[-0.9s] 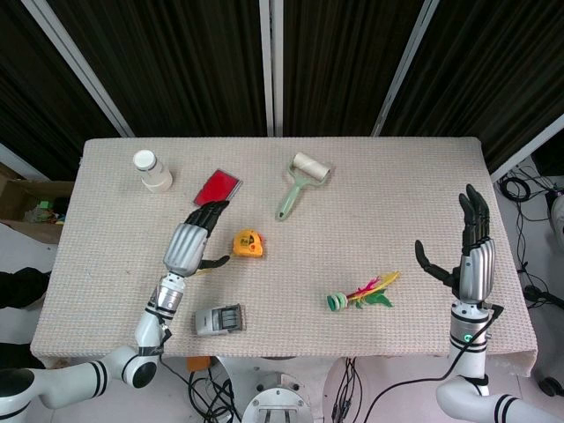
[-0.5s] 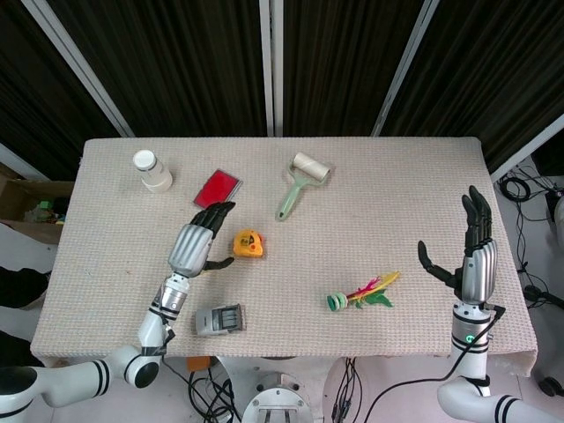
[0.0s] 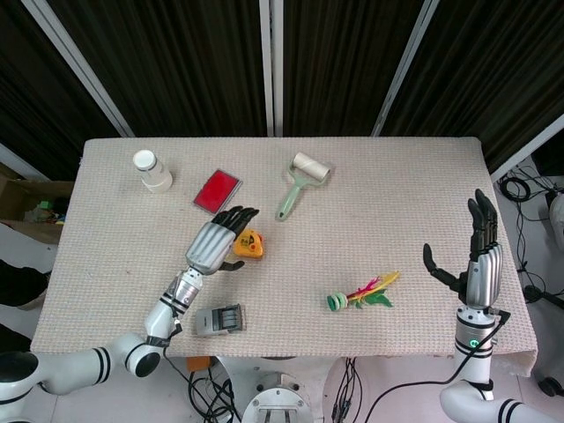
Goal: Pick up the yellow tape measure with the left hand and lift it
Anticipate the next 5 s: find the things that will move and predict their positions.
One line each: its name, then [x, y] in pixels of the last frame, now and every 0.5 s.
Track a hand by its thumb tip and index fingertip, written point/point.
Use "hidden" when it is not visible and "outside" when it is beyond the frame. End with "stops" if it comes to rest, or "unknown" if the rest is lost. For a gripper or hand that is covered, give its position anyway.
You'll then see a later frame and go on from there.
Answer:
yellow tape measure: [248, 244] [248, 244] [248, 244] [248, 243] [257, 238] [281, 231] [292, 231] [298, 230] stops
left hand: [243, 263]/[258, 211] [245, 258]/[264, 217] [246, 257]/[261, 226] [246, 257]/[259, 229] [256, 252]/[264, 223] [282, 247]/[285, 214] [294, 247]/[295, 213] [301, 246]/[301, 213] [302, 249]/[302, 215] stops
right hand: [426, 245]/[470, 200] [429, 247]/[473, 204] [429, 248]/[473, 204] [429, 248]/[473, 205] [417, 250]/[454, 206] [372, 250]/[385, 211] [334, 247]/[333, 219] [319, 245]/[318, 222] [315, 243]/[315, 228] [312, 242]/[313, 233] [313, 241]/[314, 234]

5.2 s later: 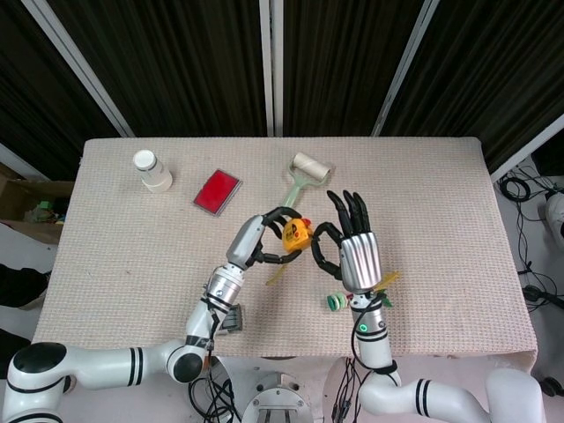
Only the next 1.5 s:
yellow tape measure: [297, 234] [286, 233] [259, 238] [226, 243]
left hand: [300, 251]/[301, 217] [289, 250]/[289, 217] [262, 253]/[263, 221] [227, 258]/[228, 227]
right hand: [314, 240]/[315, 234] [330, 233]/[332, 229] [374, 218]/[376, 215] [409, 213]/[412, 210]

